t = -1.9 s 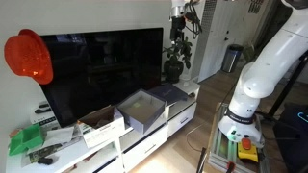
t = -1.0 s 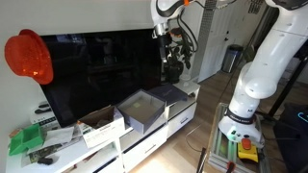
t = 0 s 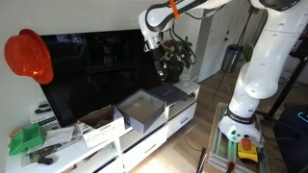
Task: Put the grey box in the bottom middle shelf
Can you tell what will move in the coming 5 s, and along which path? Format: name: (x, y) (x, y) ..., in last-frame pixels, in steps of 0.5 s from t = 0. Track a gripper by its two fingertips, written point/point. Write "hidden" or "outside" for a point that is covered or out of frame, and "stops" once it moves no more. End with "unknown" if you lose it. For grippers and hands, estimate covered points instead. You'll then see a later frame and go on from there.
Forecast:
gripper: (167, 75)/(164, 78) (164, 81)/(161, 86) (160, 89)/(158, 94) (160, 89)/(158, 94) (158, 91)/(154, 97) (154, 105)/(151, 114) (150, 112)/(147, 121) (148, 113)/(145, 122) (142, 117)/(140, 123) (142, 120)/(138, 128) (141, 123)/(139, 126)

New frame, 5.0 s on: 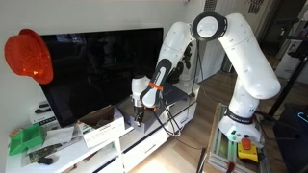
grey open box: (142, 111) (143, 110) (145, 110) (150, 112) (155, 114) (163, 118) (171, 122) (172, 127) (166, 129) (160, 131) (156, 134)
gripper: (141, 123)/(139, 126) (142, 123)/(141, 124) (147, 122)/(146, 123) (153, 121)/(153, 121) (157, 123)/(157, 124) (164, 124)/(164, 124) (173, 129)/(172, 129) (177, 134)/(176, 134) (172, 136)/(171, 136) (166, 138)/(166, 139) (163, 142)/(163, 142)

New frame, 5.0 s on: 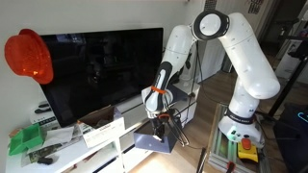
grey open box: (156, 134) (154, 134) (150, 135) (146, 136) (143, 135) (142, 134) (141, 133) (141, 131) (141, 131) (142, 134) (142, 135)
gripper: (163, 142)/(163, 142) (161, 142)/(161, 142) (158, 143)/(158, 143) (154, 145)/(154, 145) (149, 143)/(149, 144) (145, 142)/(144, 142) (141, 140)/(141, 140) (139, 139)/(139, 139) (138, 139)/(138, 139) (136, 137)/(135, 138) (136, 134)/(131, 139)

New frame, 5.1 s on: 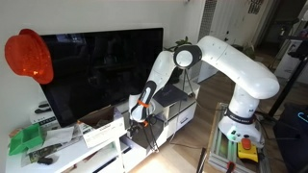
gripper: (137, 133)/(132, 139) (140, 132)/(134, 139) (148, 129)/(143, 137) (148, 129)/(142, 137) (149, 128)/(145, 136) (152, 130)/(149, 138) (159, 129)/(155, 137) (162, 131)/(158, 138) (160, 132)/(156, 140) (156, 132)/(152, 140) (152, 131)/(147, 138)

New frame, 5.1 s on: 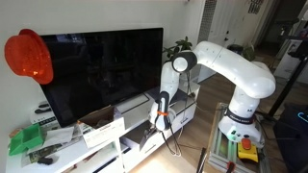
gripper: (152, 131)/(146, 137) (152, 129)/(146, 135) (150, 135)/(143, 140) (151, 133)/(144, 138) (155, 125)/(148, 129) (155, 127)/(148, 131) (156, 128)/(149, 134) (151, 134)/(145, 142) (147, 140)/(143, 148) (150, 141)/(146, 150) (148, 139)/(144, 148)

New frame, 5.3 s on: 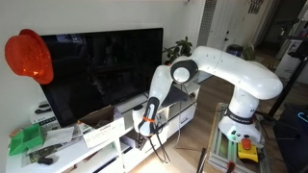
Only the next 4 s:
gripper: (146, 141)/(140, 149) (142, 141)/(134, 148) (143, 140)/(135, 147) (145, 135)/(137, 142) (147, 136)/(139, 142) (149, 137)/(141, 144) (144, 133)/(136, 140) (145, 126)/(137, 133) (146, 123)/(139, 131)

